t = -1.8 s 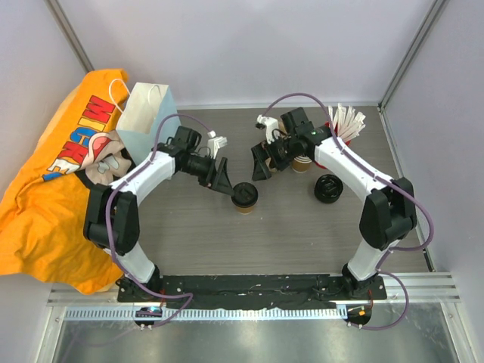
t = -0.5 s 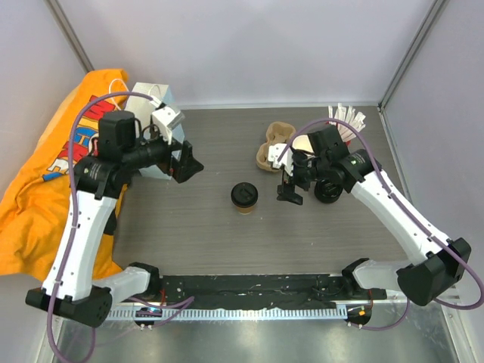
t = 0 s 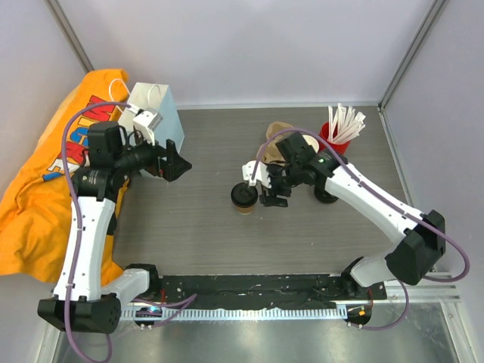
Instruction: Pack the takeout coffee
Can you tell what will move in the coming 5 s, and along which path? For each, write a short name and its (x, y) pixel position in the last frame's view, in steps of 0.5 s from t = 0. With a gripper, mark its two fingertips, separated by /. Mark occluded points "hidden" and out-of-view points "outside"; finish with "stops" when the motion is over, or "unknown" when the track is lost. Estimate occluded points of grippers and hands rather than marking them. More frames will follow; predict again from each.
brown coffee cup with black lid: (244, 197) (244, 197) (244, 197) (244, 197) (245, 195) (247, 192) (248, 188) (253, 180) (259, 159) (266, 145) (271, 144)
robot's left gripper: (170, 152)/(191, 164) (160, 150)/(182, 158) (159, 150)/(181, 157) (159, 150)/(180, 156) (158, 149)/(178, 155) (157, 149)/(177, 154) (157, 148)/(177, 154) (155, 148)/(175, 153) (151, 143)/(173, 147) (139, 119)/(163, 123) (139, 113)/(163, 116)
robot's right gripper: (265, 205)/(262, 184) (254, 206)/(250, 193) (252, 204)/(248, 194) (252, 204)/(249, 195) (251, 204)/(249, 199) (250, 200)/(250, 198) (247, 194)/(247, 192) (248, 189)/(248, 187) (258, 158)/(258, 156) (263, 146)/(263, 145) (269, 145)/(270, 144)

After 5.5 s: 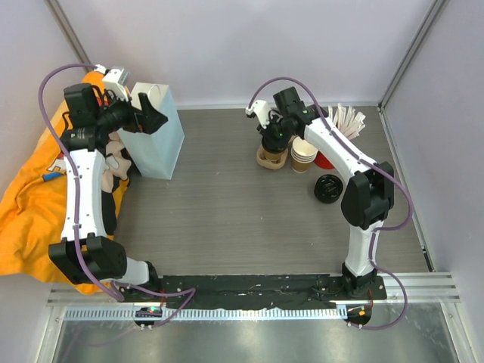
brown coffee cup with black lid: (274, 144) (274, 144) (274, 143) (274, 140) (277, 132) (284, 121) (287, 110) (277, 102) (261, 102) (245, 103) (228, 119)
light blue paper bag: (151, 132) (151, 132) (152, 132) (162, 137) (189, 151) (206, 163) (209, 166) (215, 177) (217, 179) stops
robot's left gripper: (145, 113)/(167, 117) (149, 109)/(171, 115) (163, 106)/(168, 107) (174, 107)/(175, 107) (186, 110)/(187, 111) (216, 138)/(217, 139) (228, 153)/(229, 153) (231, 159)/(231, 160) (225, 149)/(236, 164) (195, 117)/(217, 140) (174, 126)/(198, 141)
robot's right gripper: (270, 147)/(270, 146) (269, 144)/(270, 143) (270, 144)/(270, 143) (270, 143)/(271, 142) (273, 131)/(273, 130) (280, 124)/(281, 123) (285, 112)/(286, 111) (278, 102)/(279, 101) (260, 108)/(261, 107) (248, 108)/(249, 107) (228, 126)/(229, 124)

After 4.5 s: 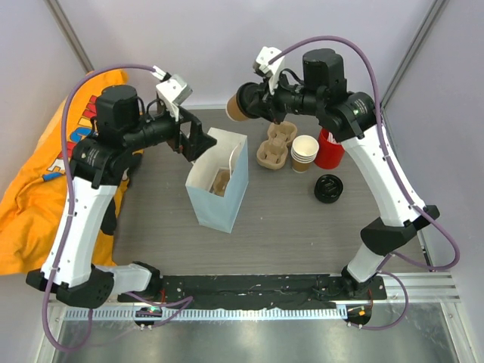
brown coffee cup with black lid: (244, 103) (228, 119) (220, 132) (218, 145) (218, 157) (219, 163) (219, 167) (220, 171) (221, 172) (223, 172) (225, 170)
robot's left gripper: (195, 117)/(217, 140) (174, 126)/(198, 141) (189, 131)/(201, 139) (195, 132)/(200, 135) (201, 131)/(203, 132) (205, 133)/(206, 133) (205, 133)/(205, 133) (204, 133)/(205, 133) (204, 134)/(205, 135) (203, 131)/(204, 131) (197, 128)/(198, 128)
robot's right gripper: (248, 108)/(249, 107) (228, 126)/(229, 124) (225, 136)/(225, 134) (220, 149)/(221, 148) (220, 160)/(220, 159) (219, 166)/(219, 165) (218, 169)/(219, 168) (218, 171)/(219, 170) (219, 172)/(219, 170) (221, 171)/(222, 170) (223, 171)/(224, 170)

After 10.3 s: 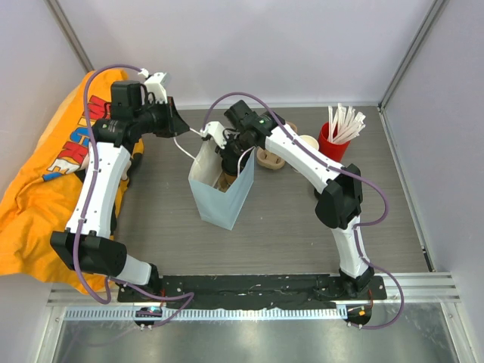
robot's right gripper: (232, 169)/(232, 168) (232, 171)/(232, 169) (231, 170)/(232, 169) (231, 170)/(231, 169) (230, 172)/(232, 168) (229, 173)/(232, 166) (228, 176)/(233, 163) (227, 178)/(234, 161) (226, 175)/(232, 157) (224, 169)/(230, 150) (223, 158)/(229, 136)

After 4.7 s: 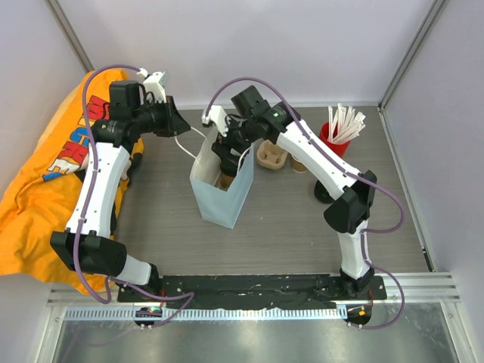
robot's left gripper: (188, 126)/(190, 126) (188, 126)/(190, 126) (186, 126)/(193, 126) (184, 127)/(201, 128) (181, 124)/(203, 126) (177, 117)/(199, 122) (174, 116)/(197, 123) (174, 118)/(197, 125) stops
robot's right gripper: (224, 166)/(229, 145) (225, 152)/(231, 129) (248, 125)/(260, 104) (280, 103)/(297, 84) (287, 97)/(307, 80) (315, 82)/(336, 71) (343, 89)/(361, 84) (330, 101)/(340, 97) (329, 100)/(339, 97) (334, 103)/(342, 100) (336, 106)/(345, 103)

